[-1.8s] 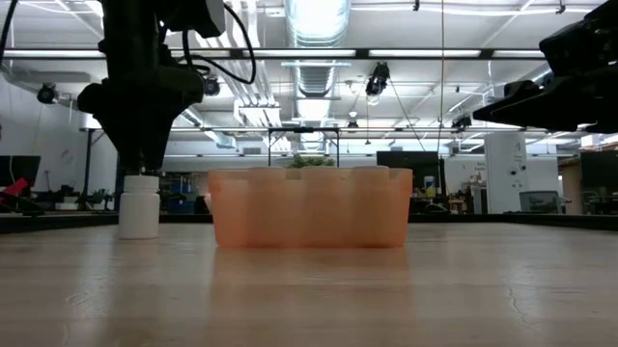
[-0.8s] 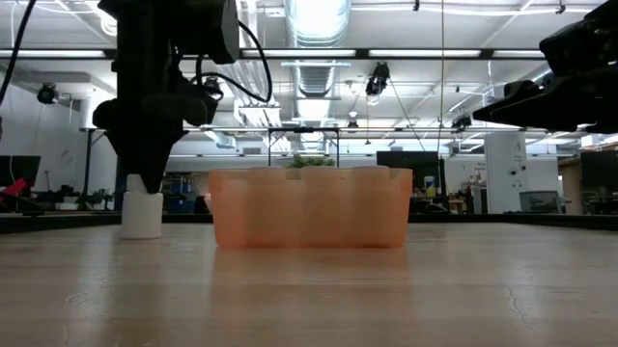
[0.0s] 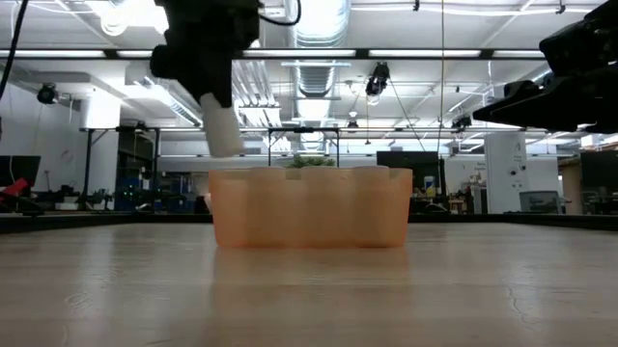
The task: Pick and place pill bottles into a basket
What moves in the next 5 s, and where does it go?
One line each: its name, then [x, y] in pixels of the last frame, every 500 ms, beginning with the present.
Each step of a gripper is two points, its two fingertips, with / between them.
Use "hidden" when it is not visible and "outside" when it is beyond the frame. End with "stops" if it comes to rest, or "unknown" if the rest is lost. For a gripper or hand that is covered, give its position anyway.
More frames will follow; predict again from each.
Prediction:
white pill bottle: [221, 124] [258, 139] [270, 164] [268, 187] hidden hidden hidden hidden hidden hidden hidden
robot's left gripper: [217, 112]/[226, 105] [264, 118]/[273, 111] [265, 148]/[273, 146] [267, 169]/[274, 170] [265, 168]/[277, 168] [280, 150]/[285, 149] [372, 107]/[390, 93] [422, 33]/[427, 9] [277, 9]/outside [237, 33]/[222, 13] [192, 39]/[171, 19]

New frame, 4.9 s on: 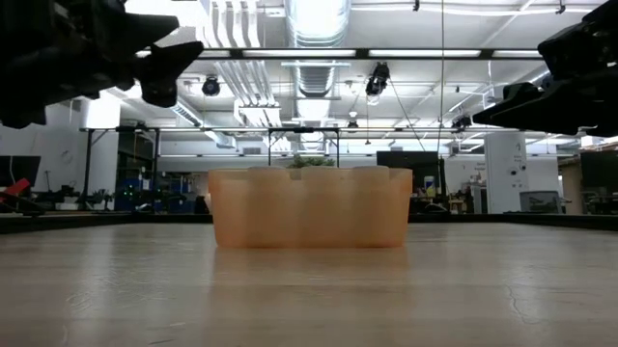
robot's left gripper: [201, 38]/[182, 18] [184, 46]/[162, 27] [161, 51]/[135, 33] [142, 46]/[113, 28] [139, 49]/[109, 32] [140, 82]/[110, 71] [143, 94]/[114, 84] [144, 103]/[114, 95] [144, 109]/[114, 102] stops

